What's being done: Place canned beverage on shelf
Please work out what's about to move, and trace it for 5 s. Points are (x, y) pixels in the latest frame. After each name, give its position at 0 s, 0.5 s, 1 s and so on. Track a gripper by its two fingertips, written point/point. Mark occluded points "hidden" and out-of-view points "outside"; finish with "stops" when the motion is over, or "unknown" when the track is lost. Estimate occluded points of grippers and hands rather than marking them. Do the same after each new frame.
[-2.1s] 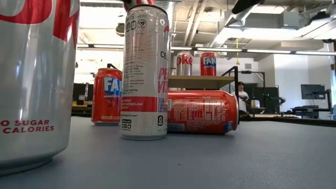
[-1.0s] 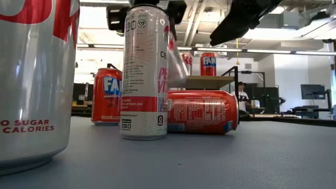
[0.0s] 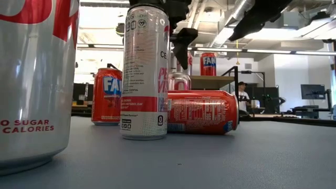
robot's left gripper: (184, 66)/(162, 69) (173, 35)/(153, 31) outside outside outside outside outside outside outside stops
robot's right gripper: (234, 32)/(229, 39) (227, 30)/(223, 37) (182, 46)/(180, 47) (173, 55)/(167, 54) (173, 50)/(168, 49) (194, 60)/(189, 60) (208, 40)/(205, 43) (209, 57)/(209, 61) (192, 83)/(195, 84) (184, 67)/(185, 70) (179, 58)/(177, 59)

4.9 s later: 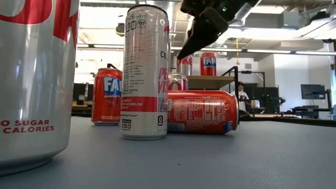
silver Diet Coke can: (176, 97) (176, 97) (176, 97) (176, 97) (176, 97) (179, 91) (183, 82) (187, 72) (199, 38) (198, 45) (196, 56)
robot's right gripper: (179, 57)/(178, 58) (179, 64)/(173, 63) (180, 70)/(171, 67) (177, 72)/(169, 72) (176, 82)/(167, 80) (174, 83)/(166, 83) (179, 89)/(172, 89) (187, 64)/(180, 66) (201, 23)/(197, 27) (198, 37)/(197, 38) (194, 50)/(193, 51)

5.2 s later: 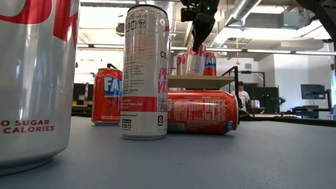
robot's right gripper: (193, 50)/(192, 51) (193, 49)/(193, 51) (190, 44)/(191, 45) (209, 9)/(209, 14) outside/(251, 5) (234, 38)/(238, 44) (211, 55)/(217, 56) (210, 65)/(211, 65) (209, 63)/(209, 63) (200, 67)/(200, 67) (200, 61)/(200, 61)

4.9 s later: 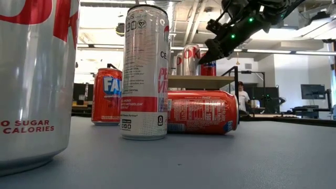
robot's right gripper: (200, 62)/(200, 62) (202, 62)/(202, 62) (199, 58)/(199, 58) (197, 59)/(197, 59) (194, 67)/(194, 67) (191, 61)/(191, 61) (192, 60)/(192, 60) (192, 60)/(192, 60) (202, 4)/(202, 4) outside outside

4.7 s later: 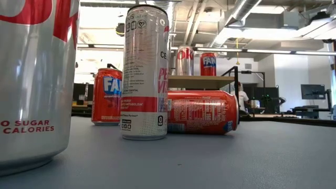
robot's left gripper: outside outside outside outside outside outside (76, 8)/outside (101, 36)/(93, 28) (112, 57)/(106, 53) (115, 71)/(113, 68) (119, 81)/(119, 79)
robot's right gripper: outside outside outside outside outside/(214, 13) (203, 10)/(204, 22) (200, 14)/(201, 24) (201, 16)/(202, 27) (203, 17)/(204, 29) (207, 23)/(208, 34) (208, 22)/(209, 34)

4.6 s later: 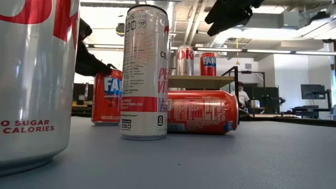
red strawberry Fanta can: (108, 97) (109, 95) (111, 93) (114, 90) (127, 74) hidden hidden (162, 4) (176, 2) (198, 9) (209, 23)
robot's left gripper: (116, 72)/(114, 69) (119, 85)/(119, 83) (119, 89)/(119, 87) (125, 82)/(125, 78) (135, 67)/(137, 61) (144, 60)/(148, 55) (144, 37)/(148, 27) (157, 4)/outside outside outside (212, 23)/(220, 14)
robot's right gripper: (207, 23)/(208, 34) (208, 22)/(209, 34) (213, 17)/(212, 31) outside outside outside outside outside (275, 4)/(278, 12) (281, 12)/(283, 22) (280, 12)/(283, 22)

